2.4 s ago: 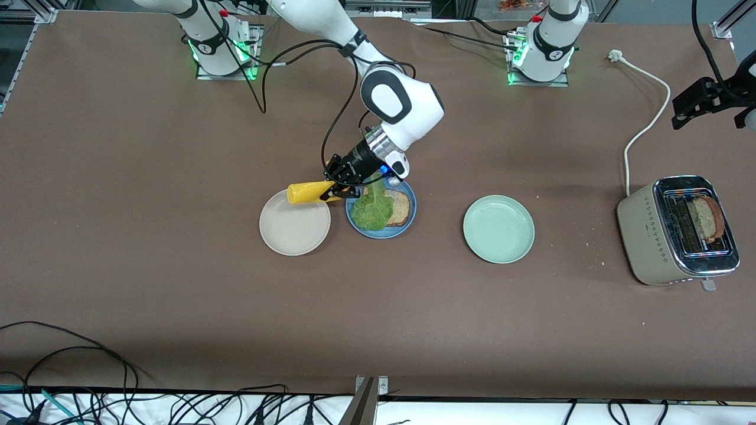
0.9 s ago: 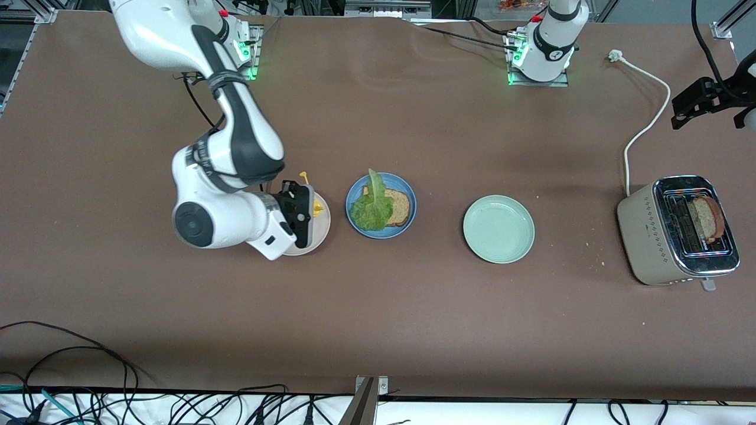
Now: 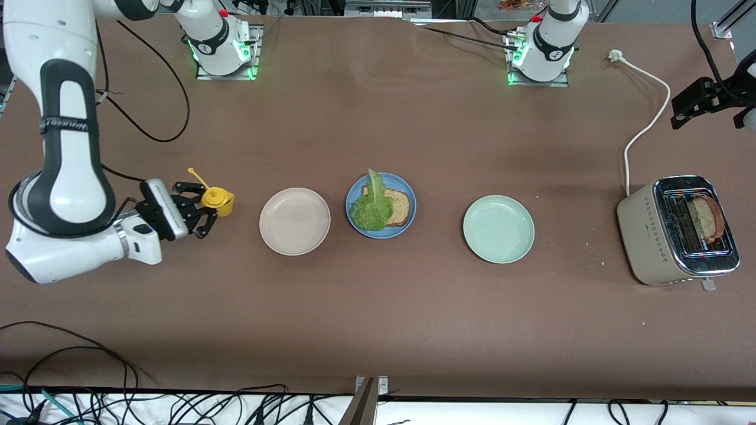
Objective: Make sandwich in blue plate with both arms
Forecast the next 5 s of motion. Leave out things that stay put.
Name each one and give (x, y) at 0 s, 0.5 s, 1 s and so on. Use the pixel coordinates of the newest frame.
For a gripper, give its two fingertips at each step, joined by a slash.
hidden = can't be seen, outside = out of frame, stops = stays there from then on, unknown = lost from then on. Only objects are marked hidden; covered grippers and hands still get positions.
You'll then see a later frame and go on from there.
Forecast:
robot's left gripper: (675, 124)/(734, 123) (676, 124)/(734, 123) (675, 124)/(734, 123) (675, 124)/(734, 123) (675, 124)/(734, 123) (675, 124)/(734, 123) (670, 140)/(725, 138) (689, 184)/(741, 180) (707, 209)/(755, 204) (710, 214)/(753, 208) (707, 214)/(740, 209)
robot's right gripper: (227, 200)/(225, 197) (225, 206)/(223, 203) (232, 205)/(230, 202) (234, 210)/(228, 201) (222, 227)/(207, 200) (176, 237)/(161, 208) (143, 244)/(135, 209) (144, 247)/(147, 208) (125, 221)/(151, 186) (117, 167)/(162, 153) (77, 138)/(122, 138)

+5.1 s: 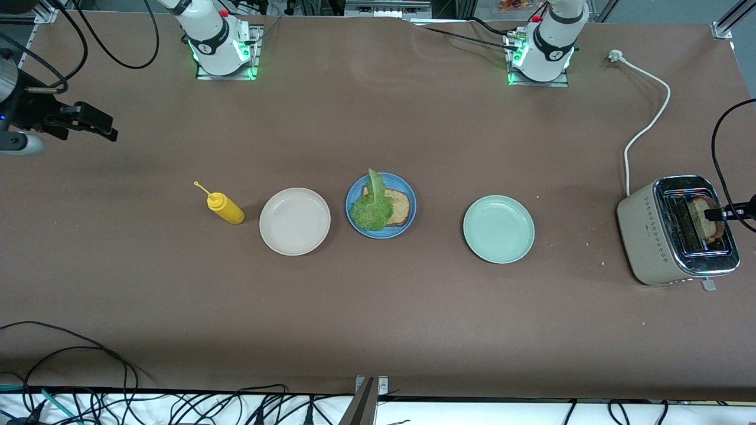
toasted bread slice: (705, 218) (711, 218) (726, 216) (749, 191) (725, 194) (588, 211) (514, 206) (440, 201) (386, 197) (370, 195) (367, 199)
robot's left gripper: (708, 214)/(737, 209) (717, 212)/(722, 211) (749, 202)/(753, 202) outside outside (608, 196)/(612, 196) (512, 203)/(514, 203) (438, 199)/(440, 198) (389, 188)/(392, 187) (377, 187)/(379, 187) (375, 189)/(378, 188)
robot's right gripper: (69, 136)/(115, 137) (65, 134)/(110, 136) (57, 137)/(104, 140) (78, 144)/(124, 145) (77, 144)/(123, 146) (78, 145)/(124, 147) (77, 146)/(124, 147) (77, 146)/(124, 148) (78, 146)/(124, 148) (83, 147)/(129, 148) (81, 155)/(126, 155)

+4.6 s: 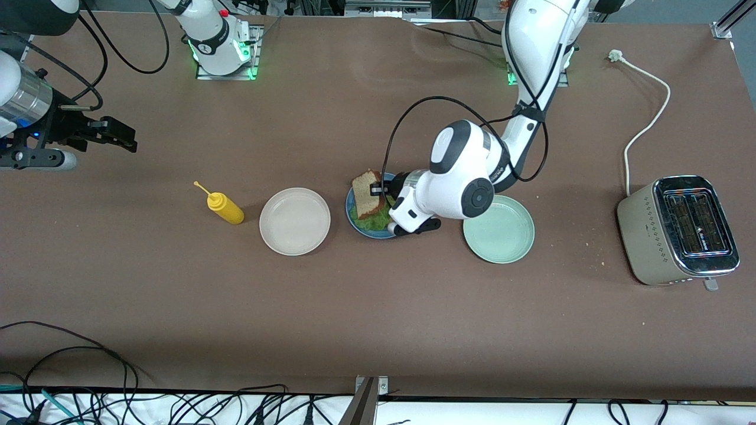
toasted bread slice: (367, 195) (368, 200) (382, 211) (387, 209) stops
robot's left gripper: (375, 185)/(377, 185) (379, 193)/(382, 192) (392, 210)/(410, 205) (391, 211)/(419, 203) (439, 234)/(469, 226) (532, 247)/(561, 233) (583, 219)/(619, 206) (628, 181)/(671, 166) (646, 143)/(691, 127) (646, 136)/(691, 121) (652, 139)/(698, 122)

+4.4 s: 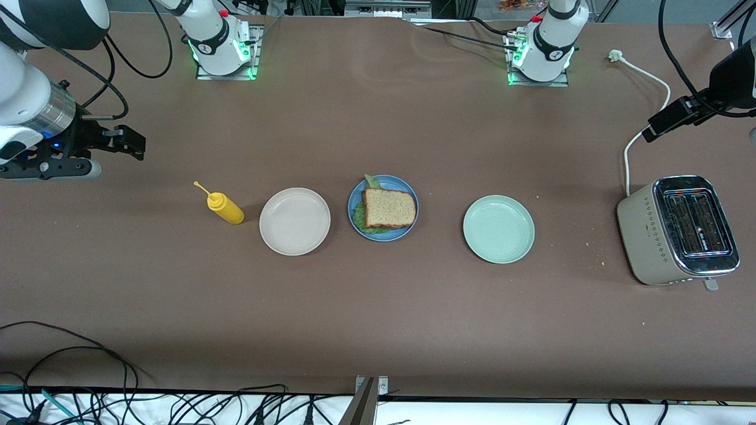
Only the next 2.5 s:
robot's left gripper: (647, 136)/(690, 121) (650, 138)/(695, 121) (655, 137)/(706, 124) stops
robot's right gripper: (90, 157)/(139, 156) (90, 157)/(139, 156) (90, 157)/(138, 156) (90, 158)/(139, 157) (89, 158)/(138, 157) (62, 145)/(109, 146)

